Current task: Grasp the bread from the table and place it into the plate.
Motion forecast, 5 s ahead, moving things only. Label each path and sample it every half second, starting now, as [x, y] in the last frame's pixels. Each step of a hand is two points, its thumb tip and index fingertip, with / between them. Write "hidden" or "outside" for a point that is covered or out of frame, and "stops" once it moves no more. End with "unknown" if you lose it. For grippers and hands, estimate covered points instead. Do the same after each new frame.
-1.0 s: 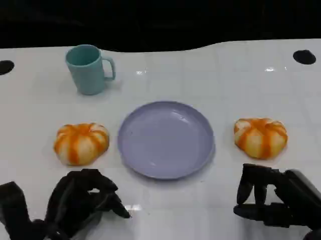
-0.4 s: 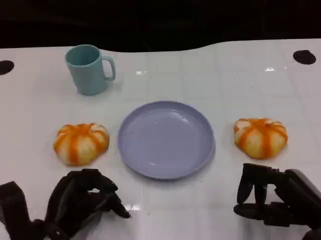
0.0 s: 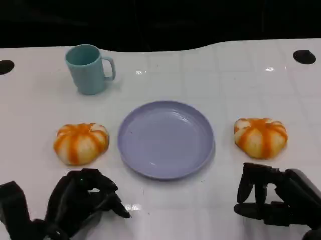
orange striped bread: [261, 138] [261, 138] [261, 138] [261, 138] [261, 138] [261, 138] [261, 138] [262, 135] [260, 130] [248, 115] [219, 103]
right black robot hand: [234, 209]/[240, 202] [240, 197]/[232, 180] [250, 186]/[234, 144] [258, 177]/[239, 127] [263, 168]/[241, 118] [261, 164]/[238, 117] [258, 163]/[237, 120] [258, 158]/[240, 123] [254, 152]/[240, 124] [241, 137]/[230, 111] [216, 127]/[203, 102]

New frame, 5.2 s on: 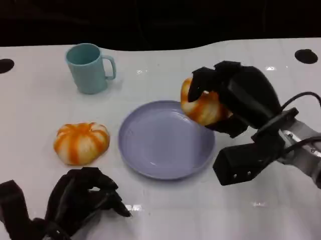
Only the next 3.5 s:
orange striped bread: [206, 101] [185, 118] [173, 123] [169, 144] [168, 151] stops
right black robot hand: [205, 126]/[190, 101] [186, 142]/[167, 117] [178, 144]/[156, 111] [170, 139]/[150, 94] [176, 146]/[155, 96] [193, 153]/[171, 119] [218, 173]/[209, 159] [235, 193]/[228, 191]

